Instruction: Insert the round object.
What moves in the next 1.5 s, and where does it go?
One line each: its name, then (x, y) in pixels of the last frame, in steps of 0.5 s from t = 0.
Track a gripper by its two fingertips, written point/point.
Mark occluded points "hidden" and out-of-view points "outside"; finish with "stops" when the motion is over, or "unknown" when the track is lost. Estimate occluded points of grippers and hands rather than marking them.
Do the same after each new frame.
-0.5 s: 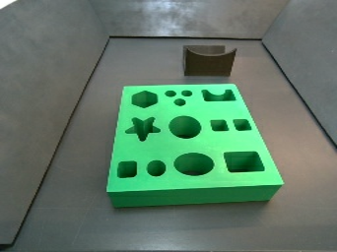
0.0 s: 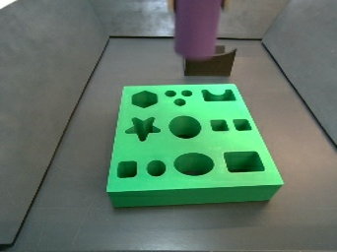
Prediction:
purple cylinder: (197, 12) (197, 62) (192, 101) (179, 110)
green board with shaped holes: (189, 144) (189, 144) (189, 144) (179, 143)
robot gripper: (172, 11)/(224, 9) (174, 72)/(218, 74) (173, 107)/(211, 107) (160, 114)/(197, 116)

